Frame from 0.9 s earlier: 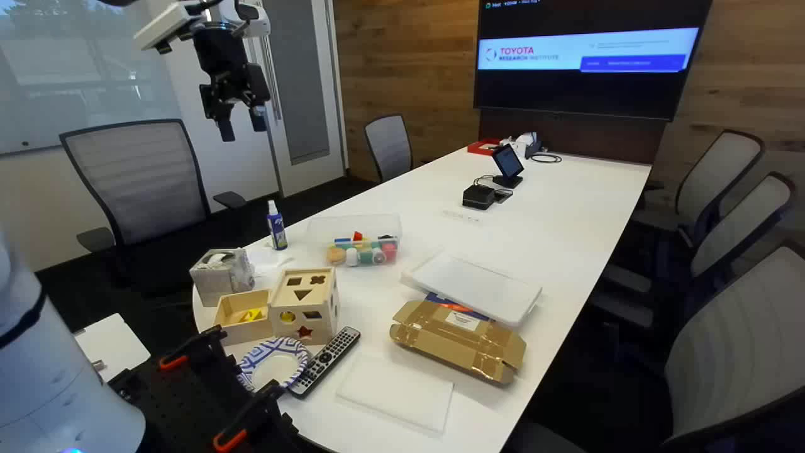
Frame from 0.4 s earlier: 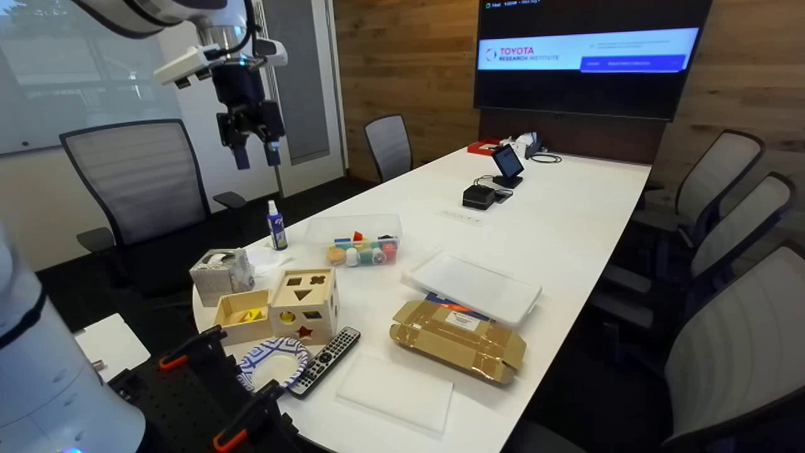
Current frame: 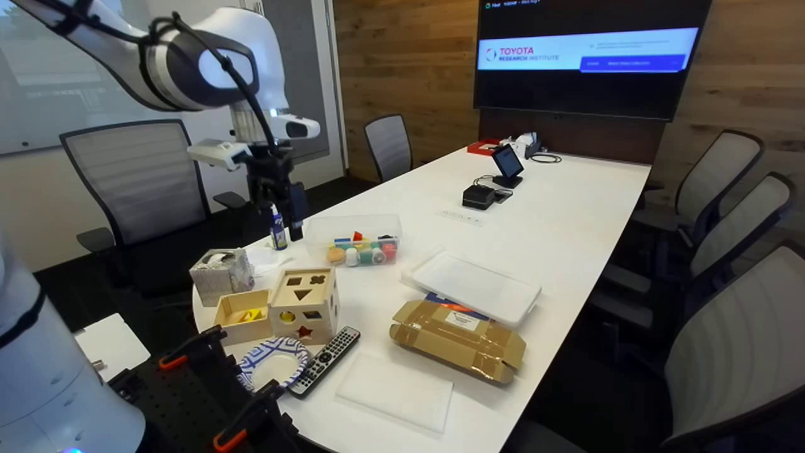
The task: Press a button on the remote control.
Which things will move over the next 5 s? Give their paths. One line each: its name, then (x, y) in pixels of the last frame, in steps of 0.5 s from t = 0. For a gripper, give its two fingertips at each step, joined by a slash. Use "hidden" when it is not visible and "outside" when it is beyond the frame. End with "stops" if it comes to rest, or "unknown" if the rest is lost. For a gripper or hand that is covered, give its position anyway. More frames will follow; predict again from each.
gripper: (296, 235)/(270, 225) (326, 285)/(303, 265) (303, 310)/(294, 300) (309, 321)/(308, 321) (317, 339)/(317, 338) (320, 356)/(320, 355) (323, 357)/(323, 356) (323, 355)/(323, 355) (324, 347)/(324, 347) (323, 341)/(323, 341) (316, 311)/(311, 306)

